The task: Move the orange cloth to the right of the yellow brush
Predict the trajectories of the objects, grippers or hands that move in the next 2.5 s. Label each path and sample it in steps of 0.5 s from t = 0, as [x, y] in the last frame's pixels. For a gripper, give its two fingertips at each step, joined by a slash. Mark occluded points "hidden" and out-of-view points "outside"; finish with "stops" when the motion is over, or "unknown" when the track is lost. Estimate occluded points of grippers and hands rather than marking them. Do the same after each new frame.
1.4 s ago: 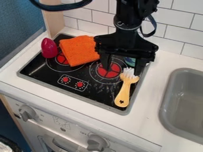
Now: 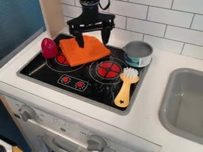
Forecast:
orange cloth: [82, 50] [83, 53] [85, 56] [87, 63] [94, 80] [88, 91]
black robot gripper: [82, 48]/[105, 44] [81, 54]/[103, 51] [81, 60]/[103, 57] [83, 68]/[105, 66] [86, 86]/[111, 87] [79, 97]/[106, 98]

